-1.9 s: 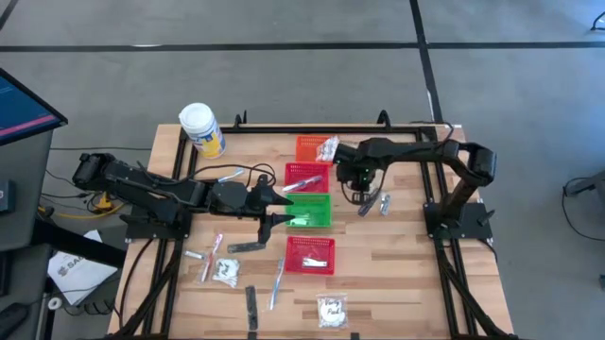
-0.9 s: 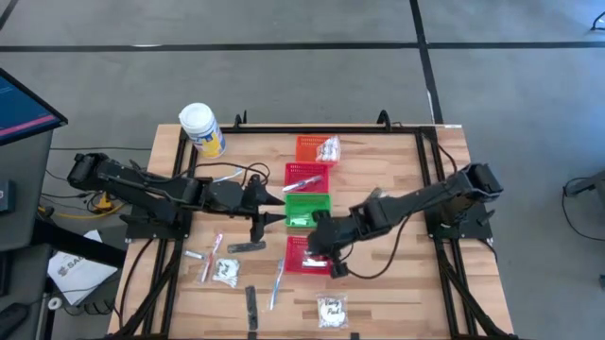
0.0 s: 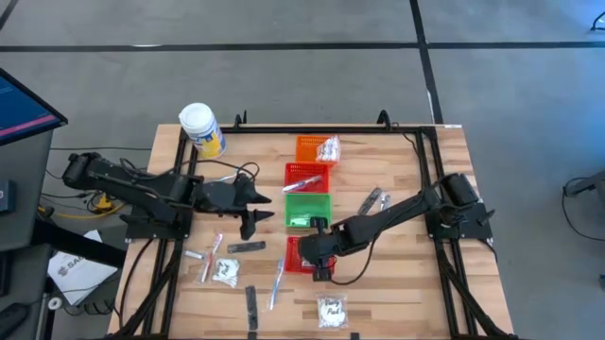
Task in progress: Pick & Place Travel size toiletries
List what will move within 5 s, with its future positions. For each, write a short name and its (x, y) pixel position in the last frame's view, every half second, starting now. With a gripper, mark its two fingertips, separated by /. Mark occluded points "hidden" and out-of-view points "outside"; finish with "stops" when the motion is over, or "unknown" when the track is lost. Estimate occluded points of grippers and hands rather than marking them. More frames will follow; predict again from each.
robot's left gripper: (272, 201)/(274, 213) (272, 203)/(274, 214) (272, 203)/(275, 214) (273, 202)/(275, 214) (273, 202)/(275, 213) (273, 202)/(276, 214) (275, 203)/(278, 215) (276, 196)/(280, 208) (294, 196)/(297, 208) (299, 191)/(302, 203) (301, 196)/(304, 208)
robot's right gripper: (306, 255)/(306, 251) (312, 255)/(312, 252) (312, 255)/(312, 250) (312, 257)/(311, 248) (309, 262)/(308, 253) (333, 250)/(333, 242) (351, 237)/(352, 228) (365, 223)/(367, 215) (366, 219)/(370, 211) (358, 230)/(359, 221) (350, 234)/(351, 226)

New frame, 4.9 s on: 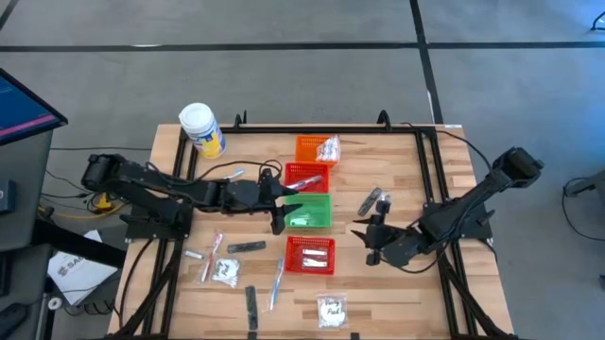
wrapped black comb: (370, 201) (370, 201) (370, 201) (369, 203) (366, 216) (364, 226) stops
robot's left gripper: (299, 193)/(303, 204) (313, 203)/(314, 215) (314, 202)/(315, 214) (314, 203)/(315, 214) (314, 202)/(315, 214) (315, 206)/(315, 218) (301, 276)/(297, 285) (313, 305)/(313, 305) (335, 300)/(335, 300) (337, 304)/(337, 304) (333, 316)/(333, 316)
robot's right gripper: (351, 230)/(353, 222) (359, 218)/(361, 211) (368, 203)/(372, 197) (365, 206)/(368, 200) (363, 231)/(366, 224) (364, 274)/(362, 266) (367, 287)/(364, 279) (366, 286)/(366, 285) (366, 270)/(366, 270) (363, 239)/(363, 239) (362, 225)/(362, 225)

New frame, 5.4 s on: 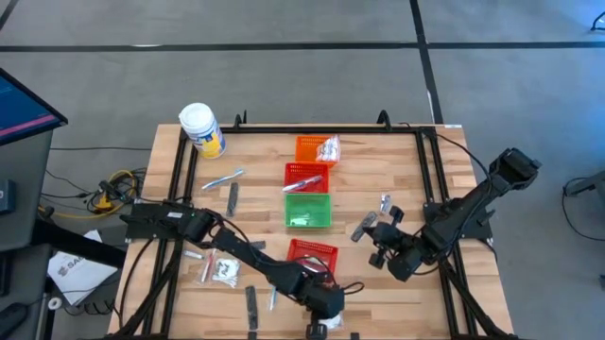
wrapped black comb: (364, 226) (364, 226) (364, 226) (364, 226) (364, 226) (364, 226) (364, 226) (364, 226) (364, 226) (361, 232) (358, 239)
bag of floss picks: (328, 313) (328, 313) (328, 313) (327, 313) (326, 313) (314, 304) hidden (251, 262) hidden hidden (250, 267)
bag of floss picks: (226, 271) (226, 271) (226, 271) (226, 271) (226, 271) (226, 271) (226, 271) hidden hidden hidden (218, 258)
wrapped blue toothbrush: (277, 283) (277, 283) (277, 283) (277, 283) (277, 283) (276, 283) (265, 276) (244, 254) (238, 249) stops
wrapped black comb: (247, 246) (247, 246) (247, 246) (247, 246) (247, 246) (247, 246) (247, 246) (230, 238) stops
wrapped black comb: (251, 308) (251, 308) (251, 308) (251, 308) (251, 308) (251, 308) (251, 308) (240, 305) stops
robot's left gripper: (331, 314)/(331, 314) (328, 303)/(328, 303) (335, 301)/(335, 301) (329, 309)/(329, 309) (322, 315)/(322, 315) (307, 312)/(307, 312) (268, 302)/(268, 302) (241, 271)/(241, 271) (291, 268)/(291, 268) (309, 268)/(309, 268) (317, 279)/(317, 279)

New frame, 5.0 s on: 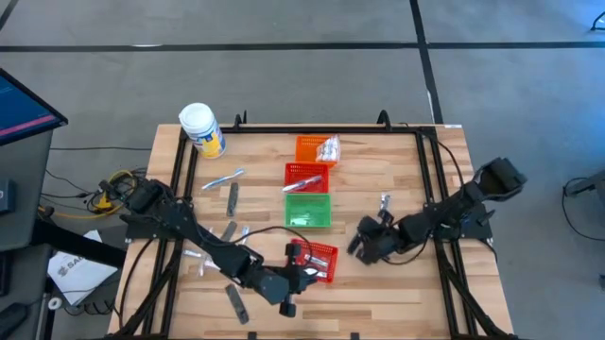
wrapped black comb: (358, 239) (364, 271) (364, 271) (364, 271) (360, 285) (356, 297) stops
robot's left gripper: (317, 279)/(317, 279) (313, 292)/(313, 292) (308, 302)/(308, 302) (308, 302)/(308, 302) (308, 303)/(308, 303) (307, 305)/(307, 305) (308, 304)/(308, 304) (307, 303)/(307, 303) (307, 303)/(307, 303) (296, 289)/(296, 289) (294, 277)/(294, 277)
robot's right gripper: (363, 238)/(363, 238) (360, 273)/(360, 273) (380, 255)/(380, 255) (377, 258)/(377, 258) (369, 281)/(369, 281) (353, 290)/(353, 290) (331, 297)/(331, 297) (330, 284)/(330, 284) (324, 279)/(324, 279) (323, 279)/(323, 279) (325, 274)/(325, 274)

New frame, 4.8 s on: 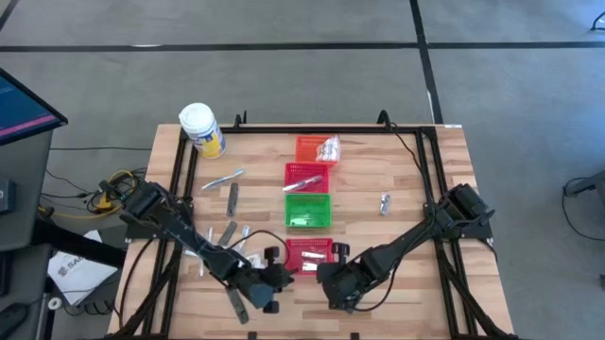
small silver toothpaste tube: (314, 255) (314, 248) (314, 244) stops
small white toothpaste tube: (315, 266) (315, 260) (316, 255) stops
wrapped black comb: (355, 297) (355, 297) (355, 297) (355, 297) (355, 297) (355, 297) (351, 300) (351, 300) (350, 301) (346, 301) (342, 302)
red basket: (309, 256) (310, 249) (310, 245) stops
robot's left gripper: (293, 280)/(293, 280) (294, 273)/(294, 273) (295, 266)/(295, 266) (294, 265)/(294, 265) (293, 279)/(293, 279) (295, 282)/(295, 282) (296, 284)/(296, 284) (295, 287)/(295, 287) stops
robot's right gripper: (325, 276)/(325, 276) (326, 269)/(326, 269) (327, 263)/(327, 263) (327, 264)/(327, 264) (363, 284)/(363, 284) (367, 290)/(367, 290) (354, 288)/(354, 288) (365, 287)/(365, 287) (356, 283)/(356, 283) (341, 288)/(341, 288) (346, 288)/(346, 288)

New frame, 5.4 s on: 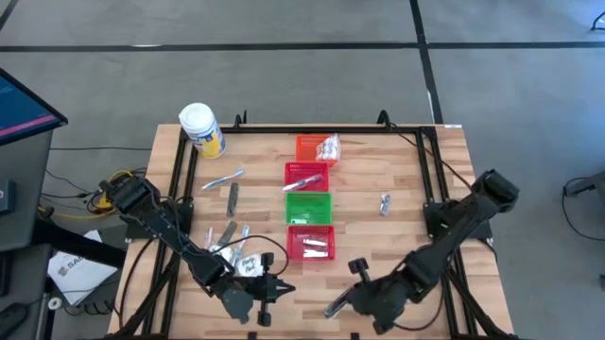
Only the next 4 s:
wrapped black comb: (338, 303) (338, 303) (338, 303) (338, 303) (340, 303) (333, 299) (326, 296) (321, 295) (317, 294)
robot's left gripper: (296, 288)/(296, 288) (296, 288)/(296, 288) (296, 288)/(296, 288) (296, 288)/(296, 288) (296, 288)/(296, 288) (296, 288)/(296, 288) (295, 294)/(295, 294) (302, 306)/(302, 306) (307, 297)/(307, 297)
robot's right gripper: (347, 301)/(347, 301) (352, 311)/(352, 311) (348, 302)/(348, 302) (349, 290)/(349, 290) (347, 290)/(347, 290) (350, 290)/(350, 290) (335, 285)/(335, 285) (339, 293)/(339, 293) (330, 296)/(330, 296)

